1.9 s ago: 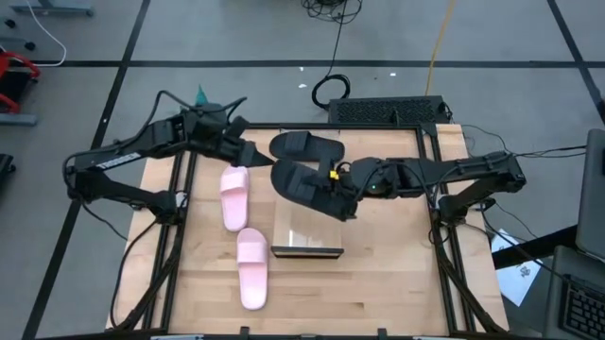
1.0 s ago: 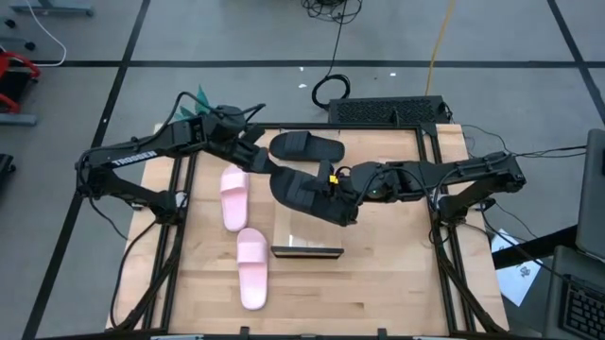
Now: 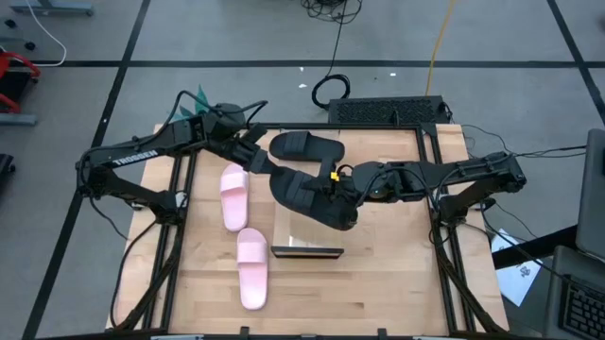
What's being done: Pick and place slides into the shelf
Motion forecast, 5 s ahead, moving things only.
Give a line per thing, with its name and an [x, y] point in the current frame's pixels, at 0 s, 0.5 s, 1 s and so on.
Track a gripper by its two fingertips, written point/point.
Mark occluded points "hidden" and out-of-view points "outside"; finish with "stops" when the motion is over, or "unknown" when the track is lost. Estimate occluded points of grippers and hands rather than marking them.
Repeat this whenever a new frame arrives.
black slide: [312, 197] [311, 192] [308, 188] [303, 180] [307, 173] [313, 174] [312, 177] [307, 180] [303, 177] [307, 173] [309, 174]
robot's left gripper: [283, 172]/[283, 172] [282, 167]/[282, 167] [280, 164]/[280, 164] [273, 160]/[273, 160] [267, 153]/[267, 153] [278, 168]/[278, 168] [277, 177]/[277, 176] [275, 170]/[275, 170] [271, 169]/[271, 169] [277, 163]/[277, 163] [278, 167]/[278, 167]
robot's right gripper: [303, 184]/[303, 184] [307, 185]/[306, 181] [312, 182]/[310, 177] [321, 180]/[319, 175] [372, 134]/[377, 127] [411, 111]/[417, 103] [414, 109]/[421, 101] [407, 114]/[413, 106] stops

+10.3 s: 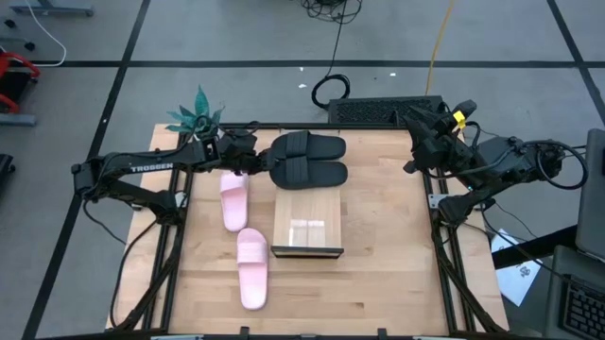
robot's left gripper: [272, 167]/[281, 165] [247, 162]/[256, 161] [226, 187]/[236, 190] [225, 187]/[233, 194] [218, 186]/[225, 194] [222, 189]/[230, 197] [230, 178]/[237, 184] [234, 175]/[239, 182] [230, 169]/[237, 175] [233, 160]/[236, 169] [239, 168]/[238, 176]
robot's right gripper: [403, 116]/[410, 108] [404, 116]/[409, 108] [398, 120]/[404, 112] [395, 119]/[401, 110] [396, 118]/[401, 110] [396, 118]/[401, 110] [392, 118]/[398, 109] [385, 121]/[390, 113] [385, 119]/[391, 111] [388, 104]/[394, 96] [383, 105]/[389, 97]

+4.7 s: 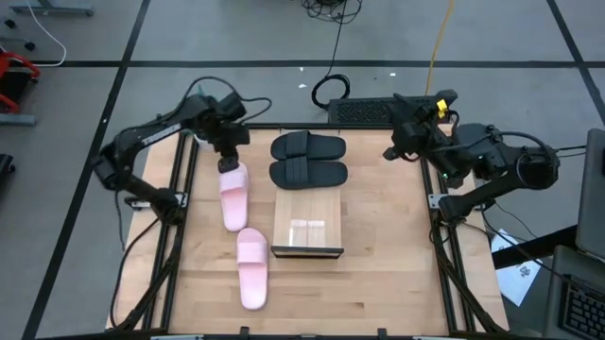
robot's left gripper: [236, 158]/[237, 167] [239, 167]/[239, 174] [235, 163]/[236, 170] [232, 156]/[233, 164] [230, 165]/[231, 172] [232, 168]/[233, 175] [234, 173]/[235, 179] [235, 177]/[236, 182] stops

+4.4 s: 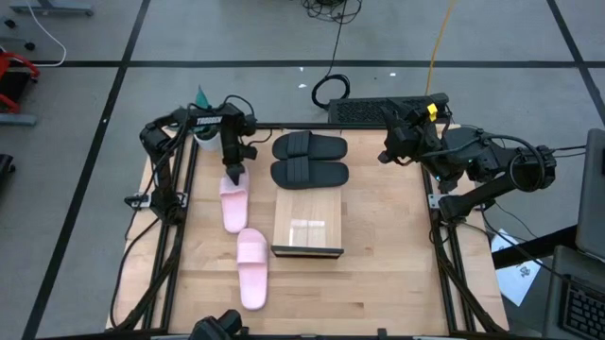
pink slide: [234, 198] [234, 200] [234, 201] [234, 202] [231, 202] [232, 191] [233, 178] [232, 171] [229, 170] [224, 174] [217, 188]
robot's left gripper: [235, 181]/[236, 186] [233, 180]/[235, 184] [234, 181]/[236, 185] [233, 183]/[233, 183] [227, 184]/[227, 184] [229, 171]/[229, 171] [229, 162]/[229, 162] [224, 158]/[224, 158] [224, 161]/[224, 161] [216, 165]/[216, 165] [204, 179]/[204, 179]
robot's right gripper: [382, 106]/[388, 98] [382, 106]/[388, 99] [381, 106]/[387, 99] [382, 106]/[387, 99] [382, 106]/[387, 99] [382, 106]/[388, 99] [382, 106]/[388, 98] [382, 106]/[388, 98] [382, 106]/[388, 98] [387, 104]/[393, 96] [393, 101]/[399, 93]

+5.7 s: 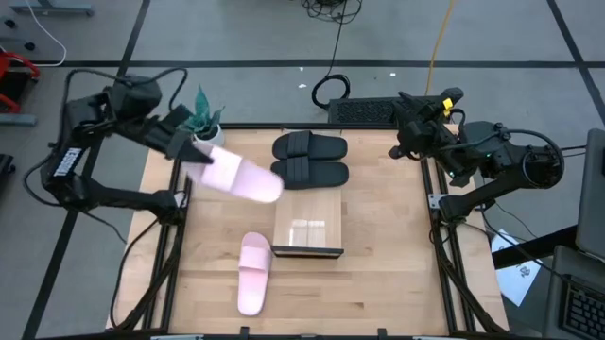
pink slide: [232, 173] [283, 175] [299, 195] [315, 214] [313, 221] [312, 229] [311, 230] [310, 229] [309, 232] stops
robot's left gripper: [214, 163]/[214, 163] [263, 165]/[263, 165] [282, 184]/[282, 184] [298, 208]/[298, 208] [300, 220]/[300, 220] [297, 224]/[297, 224] [292, 226]/[292, 226] [291, 221]/[291, 221] [289, 227]/[289, 227] [289, 225]/[289, 225] [285, 229]/[285, 229]
robot's right gripper: [393, 101]/[399, 93] [407, 90]/[415, 82] [423, 82]/[432, 74] stops

